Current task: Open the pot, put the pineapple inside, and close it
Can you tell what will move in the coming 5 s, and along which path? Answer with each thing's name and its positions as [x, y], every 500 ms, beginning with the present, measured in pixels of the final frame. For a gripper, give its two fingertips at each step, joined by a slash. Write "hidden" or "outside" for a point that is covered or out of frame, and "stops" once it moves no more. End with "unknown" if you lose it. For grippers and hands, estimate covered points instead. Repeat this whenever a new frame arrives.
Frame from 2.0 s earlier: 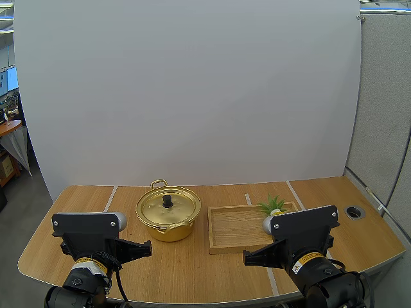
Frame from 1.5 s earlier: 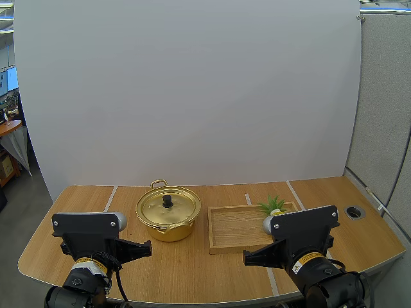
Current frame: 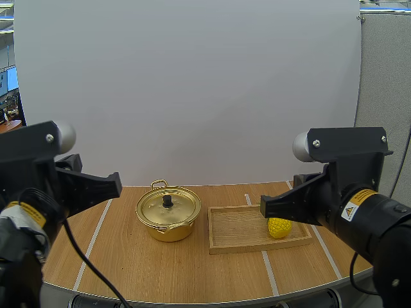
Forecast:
gold pot lid with black knob: [168, 206] [168, 206] [168, 206] [168, 206] [168, 206] [168, 206] [168, 206] [168, 206] [167, 201] [166, 195] hidden
robot's left gripper: [72, 162]/[72, 162] [100, 175]/[100, 175] [117, 165]/[117, 165] [121, 177]/[133, 179] [118, 169]/[148, 183] [151, 172]/[173, 190] [166, 178]/[184, 193] [166, 190]/[183, 205] [166, 194]/[183, 207] [171, 197]/[177, 202] [161, 105]/[170, 111]
robot's right gripper: [299, 184]/[299, 184] [289, 209]/[289, 209] [279, 213]/[279, 213] [264, 214]/[284, 213] [255, 212]/[291, 211] stops

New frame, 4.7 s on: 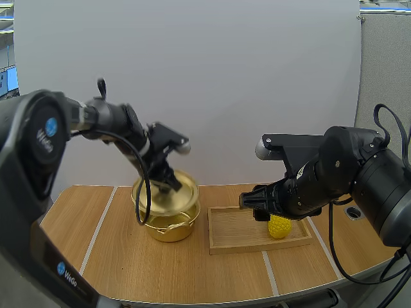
robot's left gripper: [168, 185]/[175, 190] [155, 55]/[165, 62] outside outside stops
robot's right gripper: [255, 212]/[291, 211] [255, 212]/[291, 211] [261, 209]/[297, 207] [273, 209]/[308, 207] [270, 204]/[303, 201] [276, 214]/[306, 210] [276, 210]/[305, 206] [274, 214]/[302, 209] [270, 221]/[297, 216] [266, 224]/[292, 220] [265, 230]/[290, 227]

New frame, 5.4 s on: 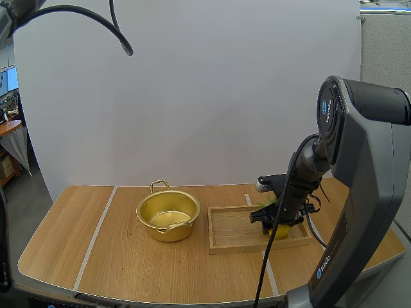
yellow toy pineapple: [276, 219] [259, 187] [226, 166] [186, 173] [178, 192] [176, 200] [174, 208] [171, 214] [168, 216] stops
robot's right gripper: [266, 233]/[288, 230] [259, 205]/[283, 202] [212, 177]/[237, 170] [168, 190]/[190, 180] [166, 209]/[187, 200] [166, 216]/[186, 208] [162, 223]/[182, 213] [163, 227]/[185, 217] [159, 206]/[182, 196] [160, 159]/[190, 147] [206, 189]/[239, 168]

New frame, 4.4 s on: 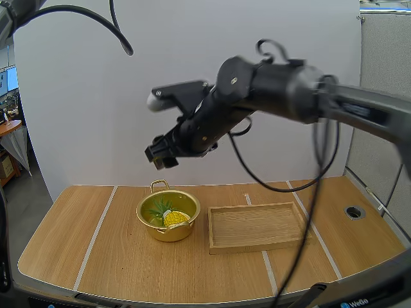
gold pot lid with black knob: hidden hidden hidden hidden hidden hidden [153, 44] [159, 115] [162, 173] [168, 191] [170, 200]
robot's left gripper: outside outside outside outside outside outside [146, 5]/[157, 11] [159, 106]/[168, 111] [165, 162]/[171, 167] [171, 179]/[178, 185] [173, 189]/[179, 195]
robot's right gripper: [158, 165]/[186, 154] [196, 178]/[229, 159] [233, 218]/[266, 195] [257, 224]/[257, 224] stops

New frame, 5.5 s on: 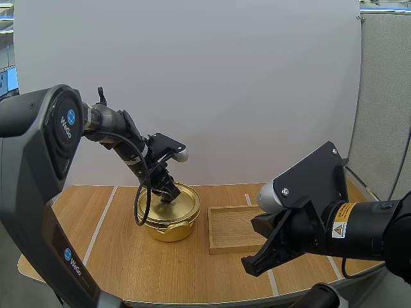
robot's left gripper: [170, 192]/[176, 197] [171, 197]/[177, 202] [169, 198]/[183, 208] [161, 167]/[178, 182] [136, 79]/[162, 103] [118, 75]/[156, 104] [107, 93]/[141, 114] [134, 180]/[134, 180] [112, 136]/[113, 136] [111, 164]/[111, 164] [120, 195]/[120, 195]
robot's right gripper: [257, 224]/[257, 224] [257, 224]/[257, 224] [257, 224]/[257, 224] [257, 224]/[257, 224] [257, 223]/[257, 223] [258, 223]/[258, 223] [263, 221]/[263, 221] [276, 206]/[276, 206] [291, 142]/[291, 142] [277, 188]/[277, 188] [278, 209]/[278, 209]

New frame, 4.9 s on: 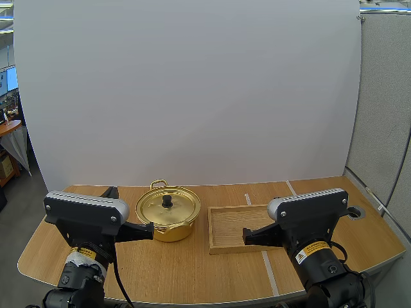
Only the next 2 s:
robot's left gripper: [117, 190]/[117, 190] [126, 211]/[126, 211] [123, 227]/[123, 227] stops
robot's right gripper: [278, 204]/[278, 204] [279, 222]/[279, 222] [280, 235]/[280, 235] stops

